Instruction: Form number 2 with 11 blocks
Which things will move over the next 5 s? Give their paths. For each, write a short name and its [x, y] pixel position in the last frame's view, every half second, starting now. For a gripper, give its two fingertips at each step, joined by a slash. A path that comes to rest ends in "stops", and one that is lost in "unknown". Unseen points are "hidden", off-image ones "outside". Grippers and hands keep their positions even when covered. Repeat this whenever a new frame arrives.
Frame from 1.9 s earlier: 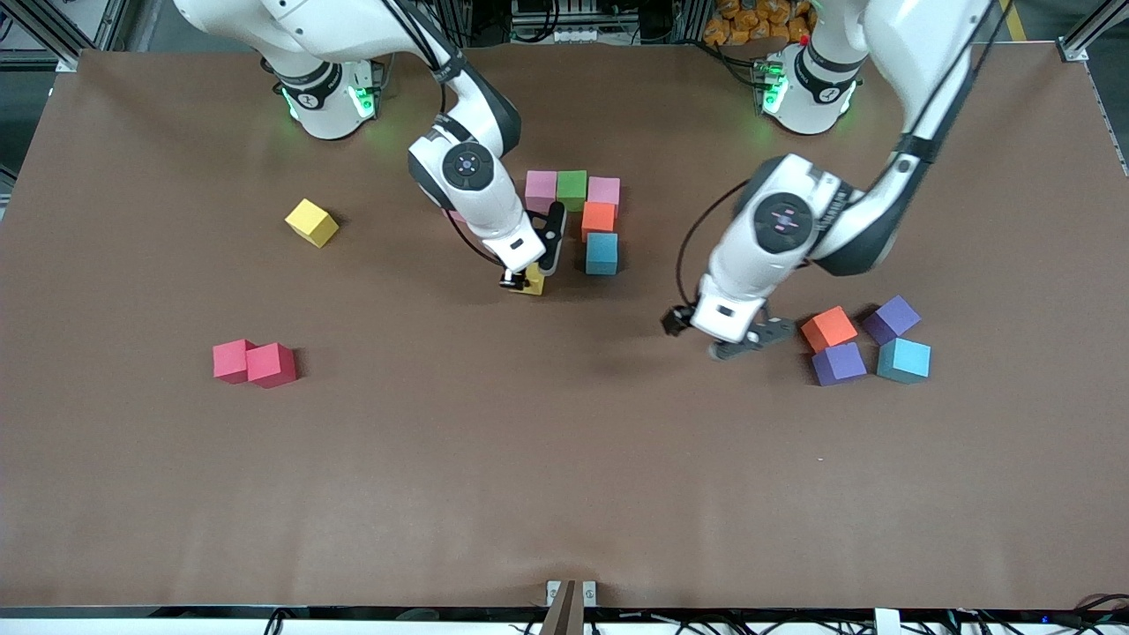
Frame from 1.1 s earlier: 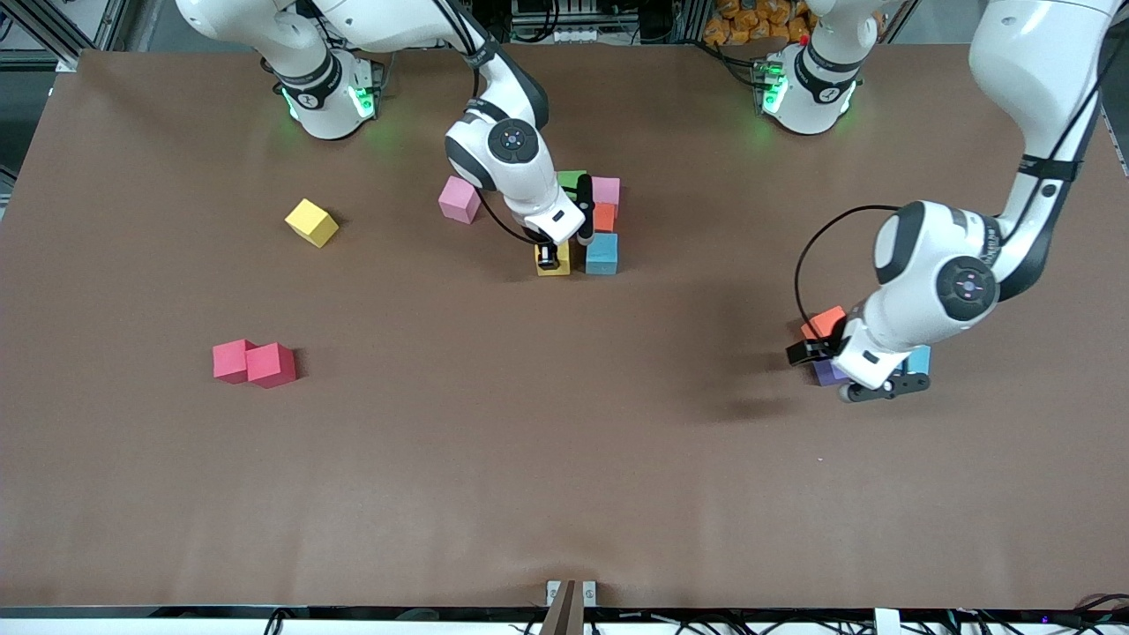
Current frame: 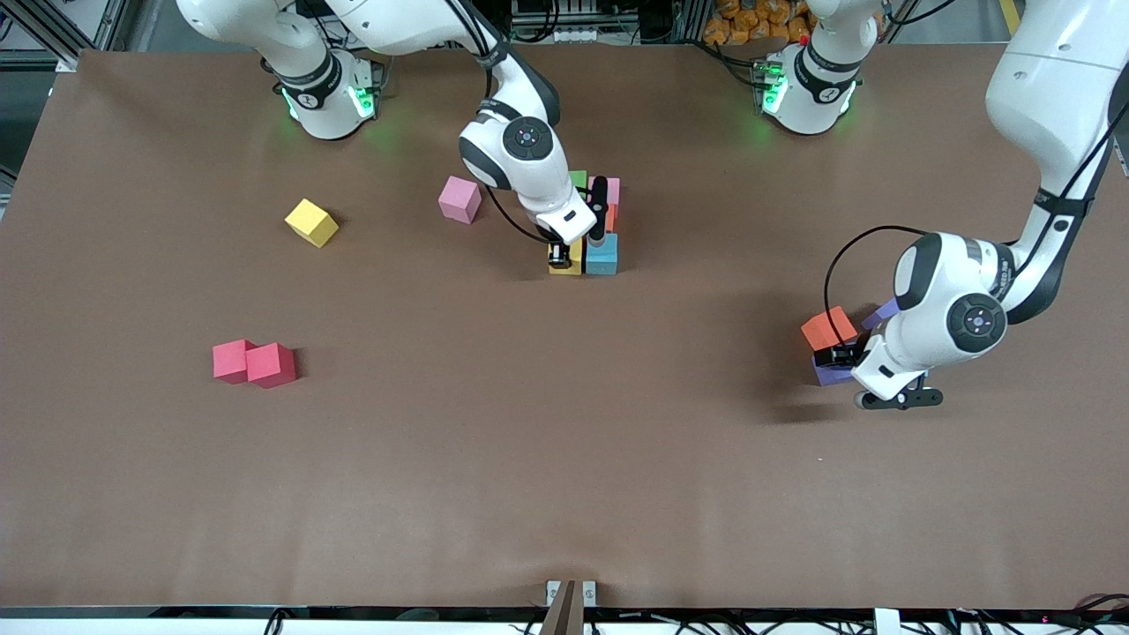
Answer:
purple block: [838, 363] [840, 365] [845, 368] [835, 370] [793, 358] [728, 334] [653, 304] [557, 258] [520, 245] [524, 248] [529, 251]
robot's left gripper: [823, 363]/[870, 359] [818, 367]/[860, 364] [829, 367]/[858, 365] [823, 370]/[853, 370] [787, 363]/[817, 359] [731, 349]/[756, 332] [648, 313]/[667, 289] [553, 265]/[566, 239] [513, 255]/[520, 230] [522, 259]/[525, 234] [532, 267]/[532, 243]
robot's right gripper: [566, 265]/[568, 243] [571, 263]/[572, 241] [571, 268]/[574, 237] [565, 279]/[570, 239] [549, 265]/[557, 223] [435, 309]/[461, 267] [302, 354]/[341, 321] [250, 380]/[294, 355] [232, 391]/[277, 372] [249, 380]/[290, 367] [253, 366]/[294, 354]

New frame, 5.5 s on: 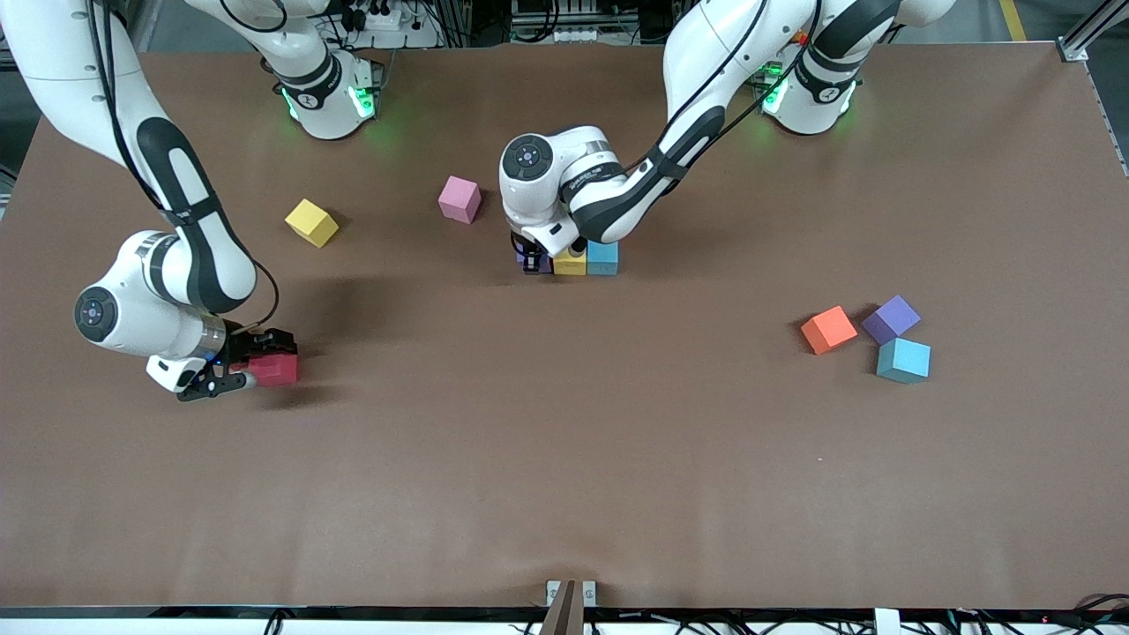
red block: [273, 365] [279, 372] [283, 372] [290, 376] [320, 383] [373, 370] [432, 349] [498, 324] [526, 304] [535, 295] [536, 288]
robot's left gripper: [532, 266]/[533, 242] [533, 267]/[533, 244] [534, 266]/[535, 243] [533, 269]/[536, 238] [527, 265]/[533, 225] [534, 274]/[544, 234] [585, 330]/[599, 287] [672, 371]/[699, 328] [772, 370]/[813, 333] [859, 360]/[910, 339] [881, 344]/[933, 334]
robot's right gripper: [257, 358]/[293, 349] [264, 365]/[293, 356] [255, 368]/[296, 356] [269, 371]/[295, 364] [301, 382]/[326, 373] [355, 366]/[380, 358] [418, 340]/[443, 336] [483, 313]/[509, 311] [514, 292]/[539, 291] [522, 285]/[546, 285] [522, 279]/[545, 278]

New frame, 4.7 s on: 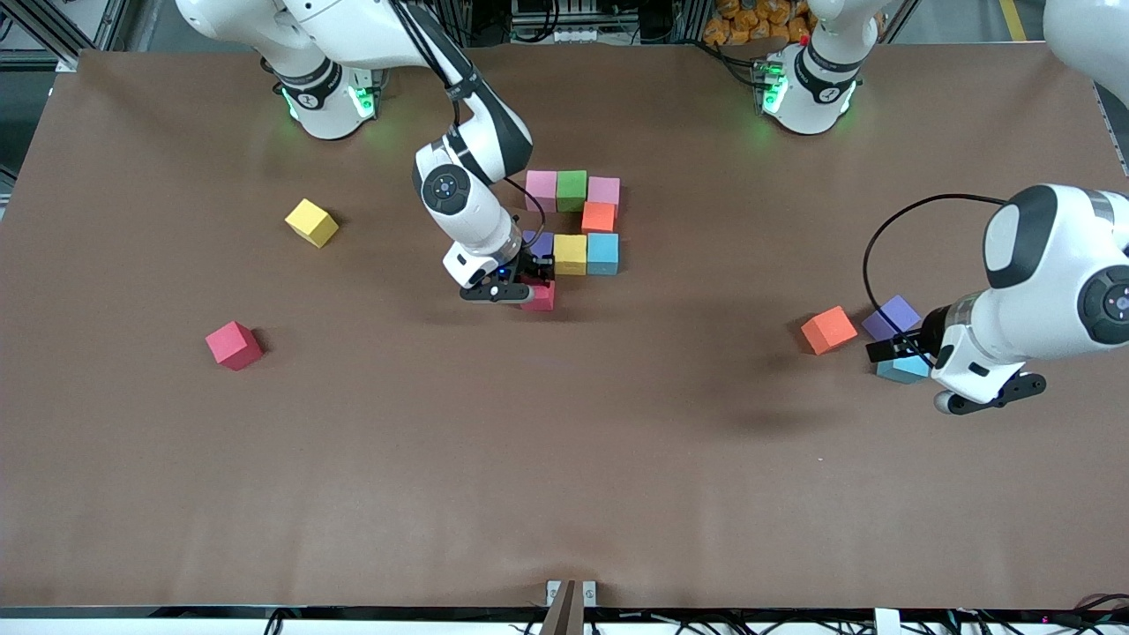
orange block: [829, 330] [829, 330] [829, 330] [829, 330] [829, 330] [829, 330] [830, 334] [802, 343] [717, 344] [636, 345] [573, 342]
robot's left gripper: [873, 353]/[926, 337] [874, 341]/[924, 333] [836, 346]/[881, 336] [834, 345]/[879, 334] [822, 345]/[865, 331] [815, 337]/[857, 323] [815, 336]/[850, 324] [814, 357]/[839, 350] [710, 359]/[738, 353] [617, 347]/[645, 344] [561, 343]/[589, 338]
robot's right gripper: [523, 284]/[546, 283] [521, 276]/[544, 276] [520, 271]/[544, 271] [512, 265]/[553, 272] [477, 280]/[520, 287] [358, 315]/[405, 308] [268, 328]/[321, 313] [271, 328]/[323, 313] [254, 340]/[306, 320] [220, 356]/[267, 333] [187, 356]/[230, 331]

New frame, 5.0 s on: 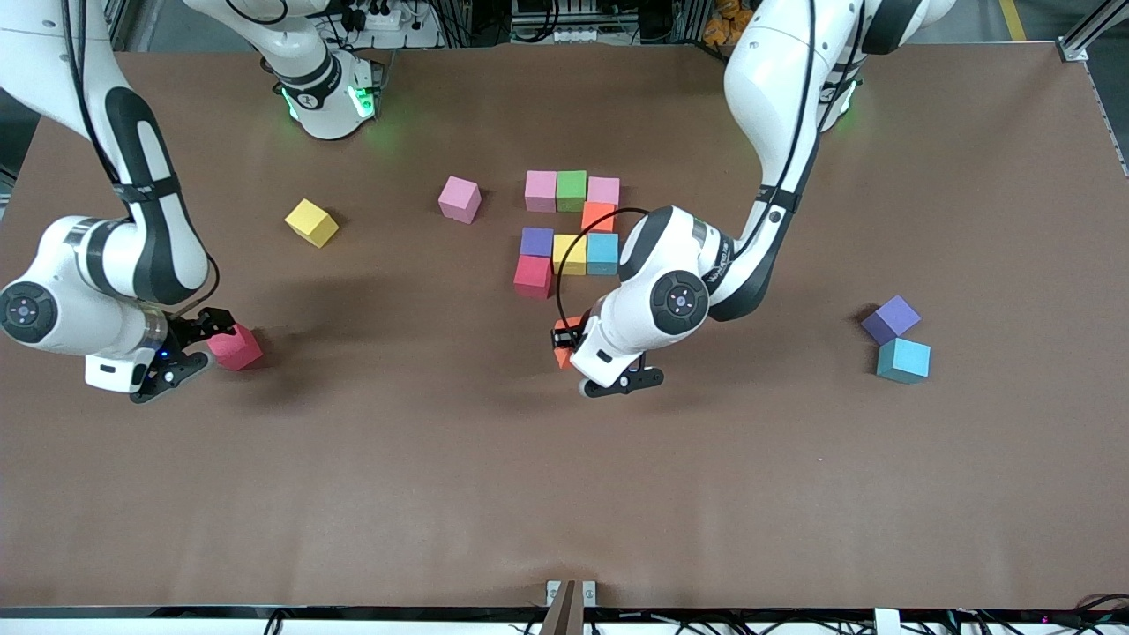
red block: [233, 346] [234, 346] [236, 348] [240, 352] [278, 361] [346, 357] [421, 340] [496, 323] [520, 319] [524, 317] [527, 313]
orange block: [573, 342] [577, 353] [619, 374] [706, 365] [786, 347] [806, 348] stops
robot's left gripper: [561, 343]/[589, 338] [560, 350]/[587, 344] [604, 382]/[631, 373] [692, 370]/[721, 358] [787, 353]/[816, 338] [807, 360]/[834, 343] [805, 360]/[832, 343] stops
robot's right gripper: [187, 356]/[230, 330] [203, 360]/[245, 335] [210, 359]/[250, 334] [223, 354]/[248, 337] [258, 369]/[283, 351] [337, 359]/[365, 347] [435, 331]/[465, 327] [498, 311]/[527, 313] [508, 314]/[535, 318] [511, 311]/[539, 315] [514, 306]/[542, 310]

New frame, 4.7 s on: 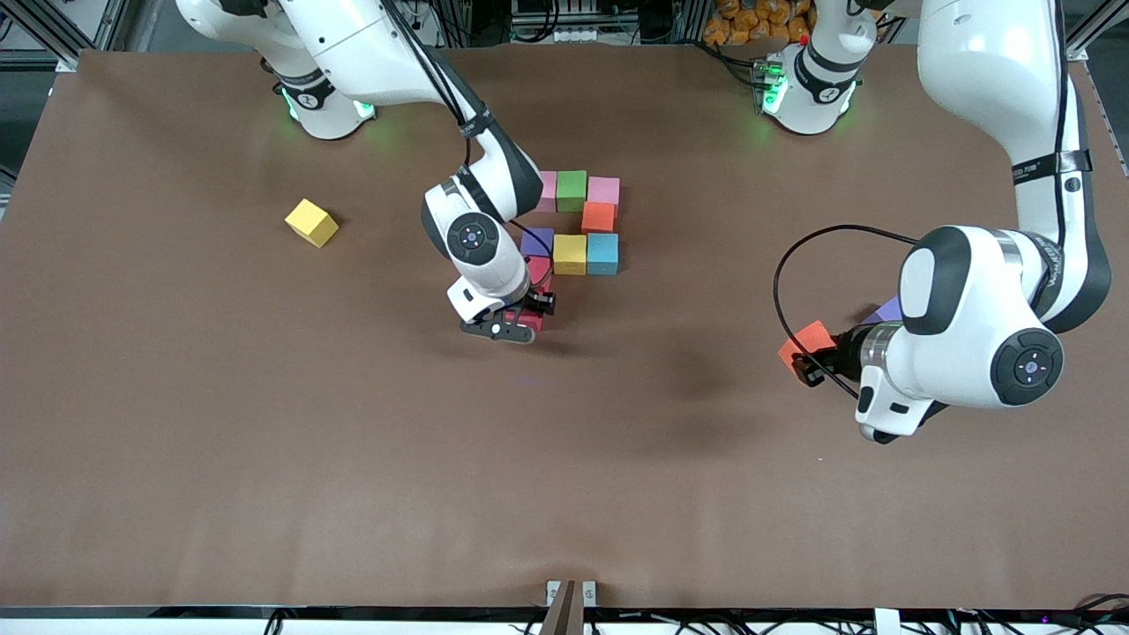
orange block: [808, 349] [807, 349] [805, 349] [794, 347] [757, 345] [692, 345] [636, 341] [596, 331] [574, 325] [566, 320] [565, 317]
robot's left gripper: [797, 360]/[824, 344] [797, 360]/[824, 344] [796, 361]/[821, 343] [787, 360]/[809, 338] [753, 358]/[771, 332] [682, 361]/[696, 335] [631, 356]/[640, 331] [591, 343]/[596, 317] [573, 338]/[574, 312] [566, 332]/[567, 307] [564, 329]/[566, 304]
robot's right gripper: [513, 308]/[540, 313] [515, 305]/[543, 309] [510, 297]/[548, 302] [512, 298]/[555, 307] [473, 312]/[520, 317] [388, 312]/[440, 305] [317, 311]/[364, 290] [297, 299]/[334, 269] [295, 277]/[328, 247] [296, 273]/[328, 243] [309, 272]/[343, 245]

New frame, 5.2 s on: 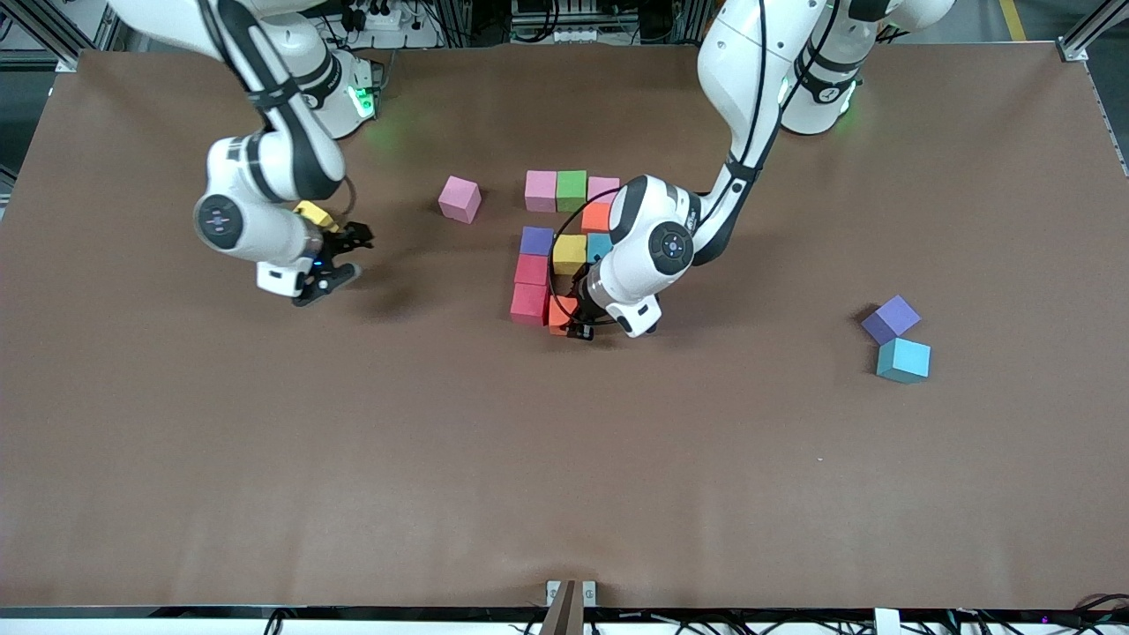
pink block: [460, 199] [460, 199] [460, 199] [460, 200] [459, 205] [459, 205] [460, 206] [465, 208] [475, 226] [471, 264] [517, 291]
robot's left gripper: [564, 328]/[566, 303] [562, 325]/[564, 300] [560, 322]/[563, 297] [562, 328]/[565, 289] [562, 331]/[566, 288] [560, 329]/[566, 287] [560, 329]/[567, 287] [561, 330]/[569, 289] [558, 335]/[567, 293] [604, 361]/[616, 316] [687, 373]/[712, 330]
robot's right gripper: [330, 266]/[367, 244] [391, 234]/[434, 230] [422, 210]/[464, 215] [417, 203]/[458, 210] [439, 191]/[479, 202] [438, 192]/[477, 203] [442, 196]/[476, 205] [452, 199]/[474, 204] [461, 218]/[485, 221] [447, 256]/[474, 256] [493, 287]/[522, 280]

